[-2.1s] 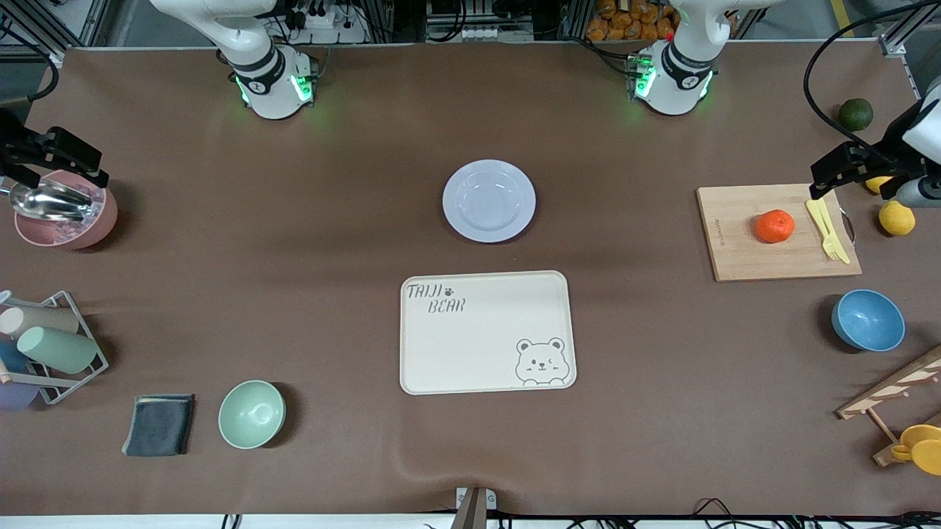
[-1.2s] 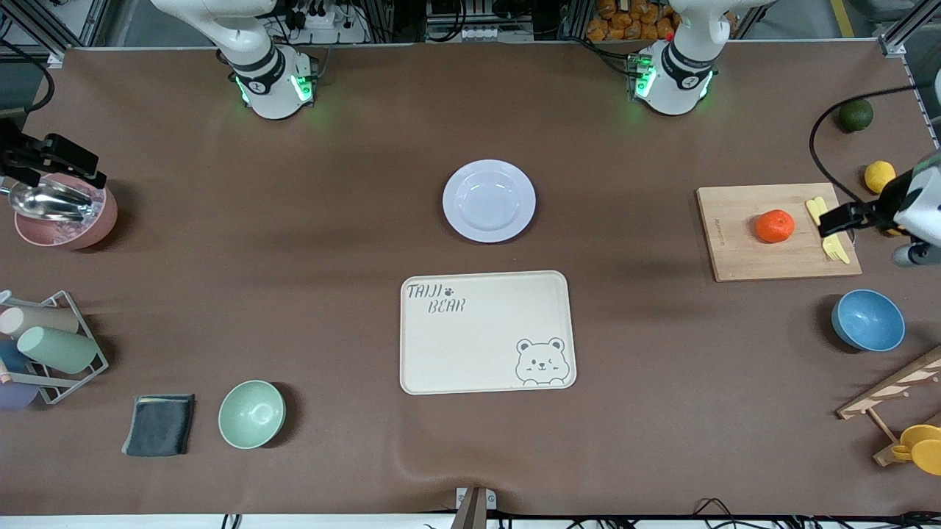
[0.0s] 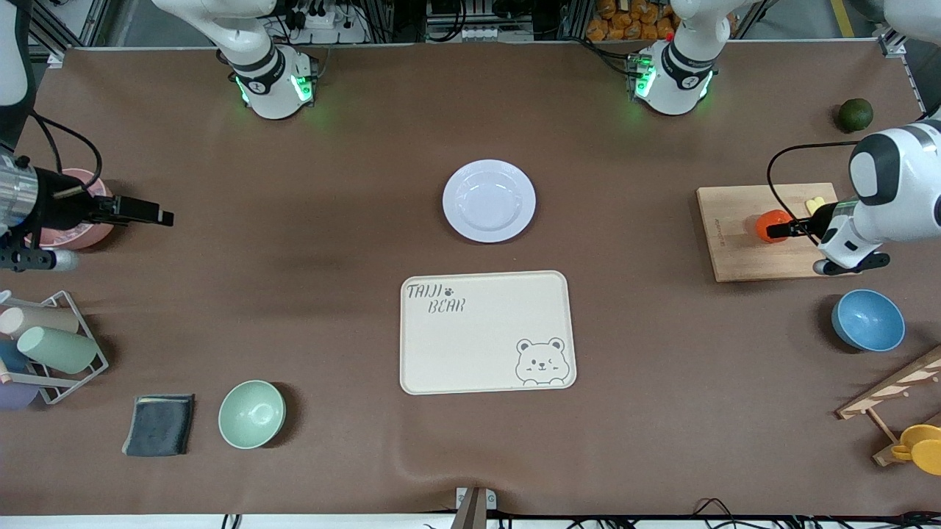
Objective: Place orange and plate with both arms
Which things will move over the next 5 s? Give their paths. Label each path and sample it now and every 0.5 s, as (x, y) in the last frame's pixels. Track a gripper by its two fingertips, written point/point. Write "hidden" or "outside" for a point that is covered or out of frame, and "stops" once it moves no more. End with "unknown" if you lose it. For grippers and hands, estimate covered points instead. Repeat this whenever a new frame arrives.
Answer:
orange: (775, 226) (775, 226) (775, 226) (773, 226) (769, 226) (739, 240) (670, 249) (551, 221) (496, 215) (491, 215) hidden
robot's left gripper: (771, 232)/(809, 225) (761, 235)/(798, 228) (762, 233)/(801, 226) (758, 232)/(796, 225) (755, 232)/(785, 227) (726, 246)/(755, 243) (657, 256)/(687, 254) (537, 232)/(565, 222) (484, 225)/(507, 212) (482, 221)/(505, 207) (475, 223)/(505, 204)
robot's right gripper: (129, 220)/(171, 219) (148, 229)/(187, 229) (175, 227)/(205, 228) (204, 227)/(226, 232) (236, 229)/(253, 236) (242, 236)/(260, 244) (239, 244)/(256, 253) (232, 246)/(248, 253) (236, 238)/(252, 243) (256, 218)/(270, 218) (274, 210)/(289, 212)

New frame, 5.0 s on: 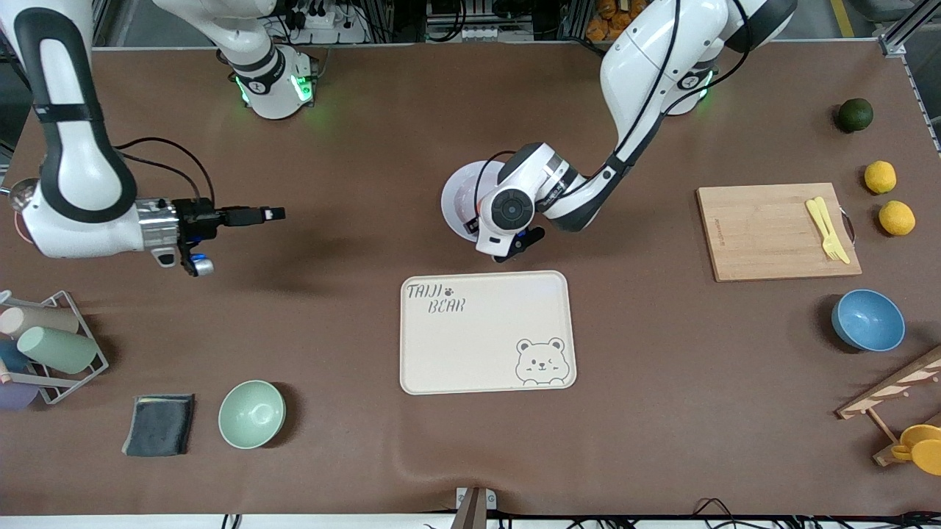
orange: hidden (490, 215) (490, 215) (490, 215) (490, 215) (492, 215) (492, 221) (488, 231) (484, 241) (472, 280) (480, 318)
white plate: (487, 203) (486, 205) (485, 206) (485, 206) (485, 206) (488, 206) (492, 210) (494, 217) (497, 224) (487, 262) (495, 304)
robot's left gripper: (476, 222)/(506, 203) (499, 240)/(531, 217) (579, 279)/(616, 252) (660, 285)/(707, 265) (706, 253)/(760, 237) (786, 224)/(847, 218) (803, 197)/(866, 192) stops
robot's right gripper: (271, 211)/(285, 213) (329, 219)/(350, 219) (391, 212)/(412, 213) (420, 211)/(438, 214) (435, 206)/(453, 208) (450, 204)/(466, 207) (465, 208)/(467, 209) (472, 209)/(474, 210) (468, 219)/(470, 219) (457, 259)/(459, 259) (464, 297)/(466, 297)

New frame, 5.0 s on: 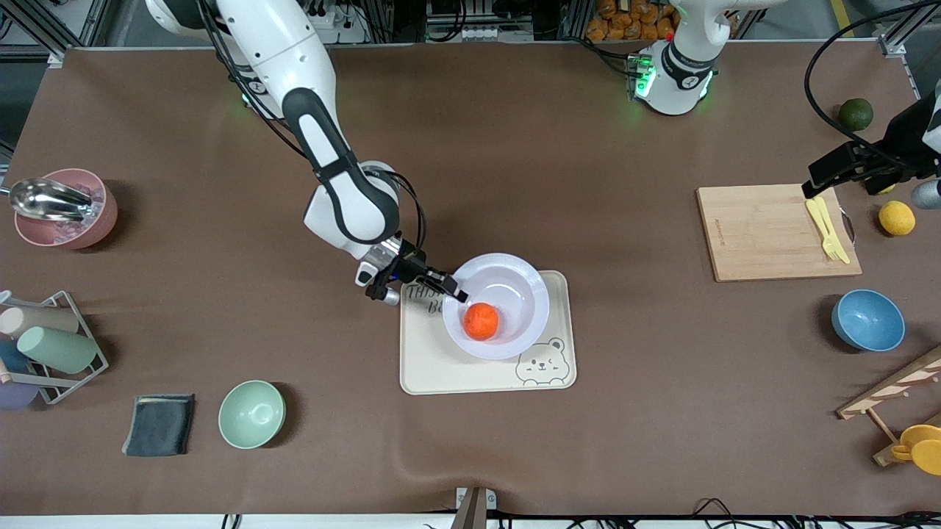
orange: (481, 320) (499, 333) stops
robot's left gripper: (807, 194)/(864, 189) (803, 195)/(860, 190) (801, 195)/(857, 191) (800, 195)/(857, 191) (794, 189)/(851, 184) stops
robot's right gripper: (465, 298)/(467, 298) (465, 309)/(467, 310) (451, 313)/(466, 316) (423, 326)/(443, 330) (398, 319)/(422, 319) (371, 319)/(398, 315) (332, 334)/(363, 320) (282, 316)/(314, 295) (228, 266)/(269, 248) (158, 236)/(207, 229) (109, 231)/(167, 230)

